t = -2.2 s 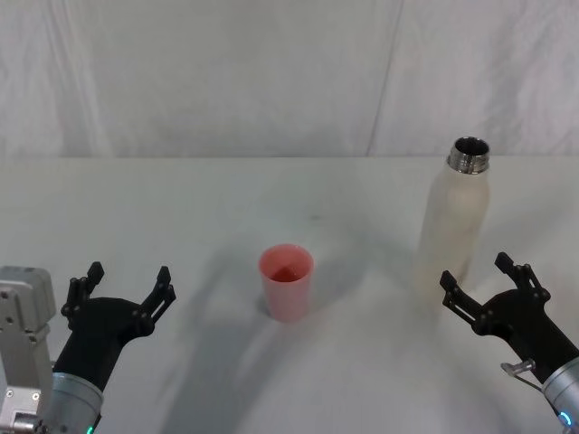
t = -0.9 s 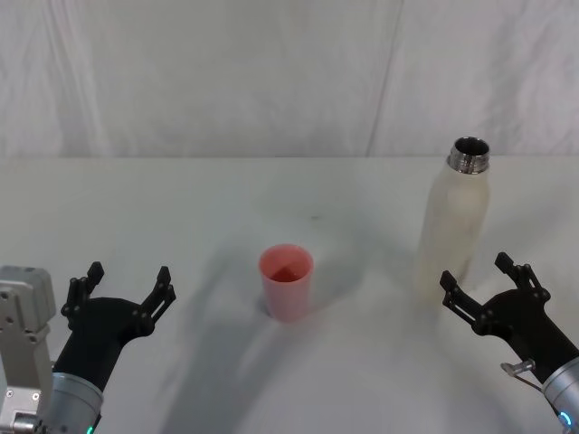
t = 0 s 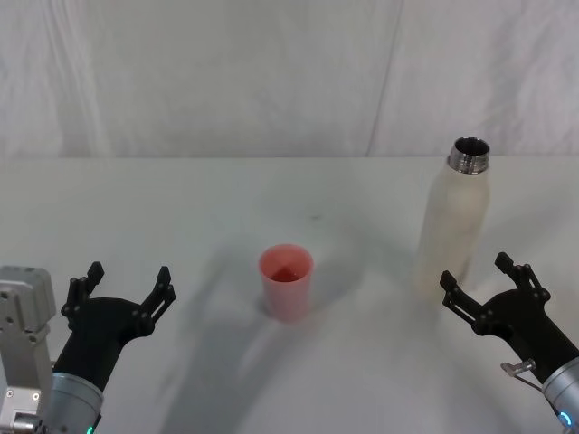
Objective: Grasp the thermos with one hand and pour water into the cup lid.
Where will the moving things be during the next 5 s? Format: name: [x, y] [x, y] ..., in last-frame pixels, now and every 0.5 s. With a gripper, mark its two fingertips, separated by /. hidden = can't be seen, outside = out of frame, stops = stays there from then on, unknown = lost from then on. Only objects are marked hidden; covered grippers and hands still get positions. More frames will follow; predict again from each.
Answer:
white thermos bottle: [453, 223] [453, 223] [453, 223] [453, 223] [453, 223] [453, 222] [452, 222] [450, 220] [446, 217] [444, 215] [441, 214]
robot's right gripper: [445, 273]/[496, 258] [445, 273]/[496, 258] [445, 273]/[496, 258] [452, 264]/[503, 249] [444, 258]/[494, 242] [443, 250]/[492, 235] [433, 243]/[481, 228] [428, 236]/[475, 220] [423, 228]/[469, 211] [416, 225]/[461, 207] [410, 221]/[454, 203]

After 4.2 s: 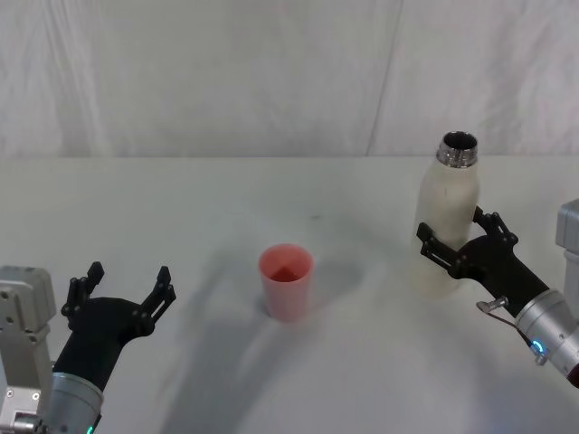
white thermos bottle: [445, 216] [442, 215] [440, 213] [437, 212] [437, 212] [441, 210] [439, 203] [428, 192] [413, 189] [394, 194] [385, 196]
robot's right gripper: [420, 225]/[466, 209] [414, 223]/[458, 206] [408, 220]/[452, 202] [404, 219]/[448, 200] [406, 219]/[447, 201] [409, 218]/[451, 200] [411, 216]/[454, 186] [398, 211]/[436, 170] [386, 211]/[419, 163] [378, 221]/[398, 168] [369, 221]/[384, 167]

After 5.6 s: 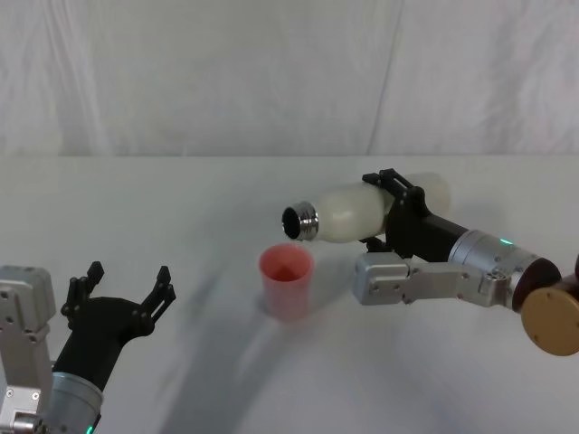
white thermos bottle: [370, 208] [368, 212] [370, 213] [373, 213] [378, 213] [383, 213] [384, 210] [380, 207] [376, 206] stops
robot's right gripper: [354, 234]/[364, 180] [354, 235]/[363, 184] [356, 236]/[364, 185] [360, 237]/[366, 187] [366, 238]/[372, 190] [370, 236]/[374, 188] [370, 232]/[373, 184] [367, 231]/[370, 182] [363, 229]/[366, 181] stops

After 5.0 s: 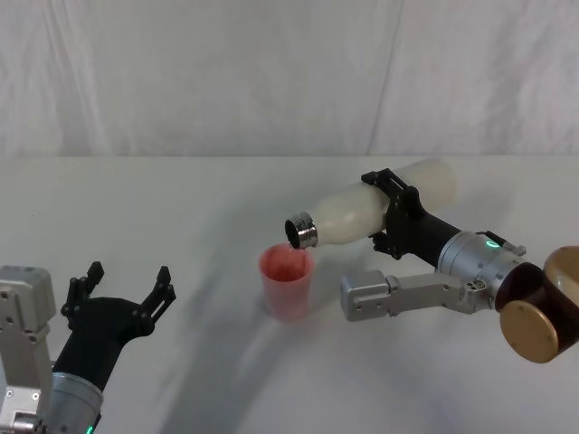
white thermos bottle: [374, 204] [375, 204] [376, 204] [377, 204] [377, 203] [375, 208] [385, 193] [420, 175] [465, 175] [476, 192] [483, 208]
robot's right gripper: [361, 228]/[364, 179] [361, 229]/[364, 180] [364, 228]/[365, 180] [364, 227]/[366, 179] [364, 227]/[366, 179] [358, 231]/[372, 180] [367, 216]/[394, 165] [390, 192]/[432, 153] [434, 184]/[480, 159] [451, 194]/[499, 174] [451, 214]/[497, 197]

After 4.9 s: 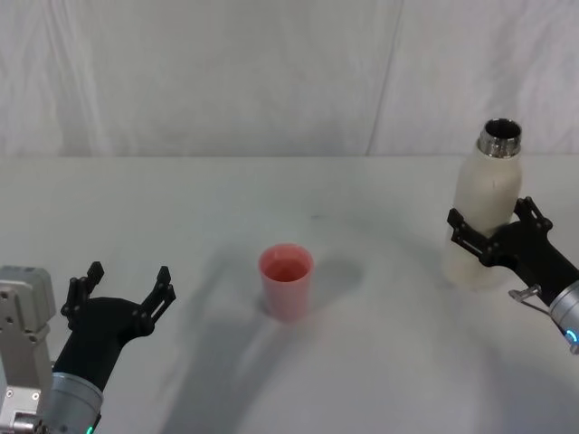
white thermos bottle: [484, 206] [481, 215] [479, 220] [478, 222] [477, 223] stops
robot's right gripper: [451, 211]/[498, 194] [450, 219]/[496, 202] [448, 227]/[493, 211] [444, 229]/[490, 211] [444, 229]/[490, 211] [445, 229]/[490, 211] [444, 229]/[491, 210] [447, 227]/[495, 210] [449, 228]/[497, 210] [450, 232]/[499, 215] [456, 236]/[505, 219]

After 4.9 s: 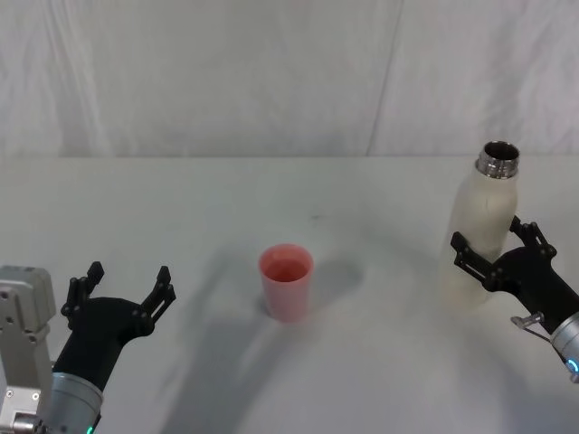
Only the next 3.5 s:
robot's right gripper: [455, 235]/[504, 218] [458, 239]/[507, 222] [461, 245]/[511, 228] [467, 253]/[518, 236] [472, 267]/[525, 250] [443, 280]/[495, 260] [427, 284]/[479, 263] [411, 282]/[462, 260]

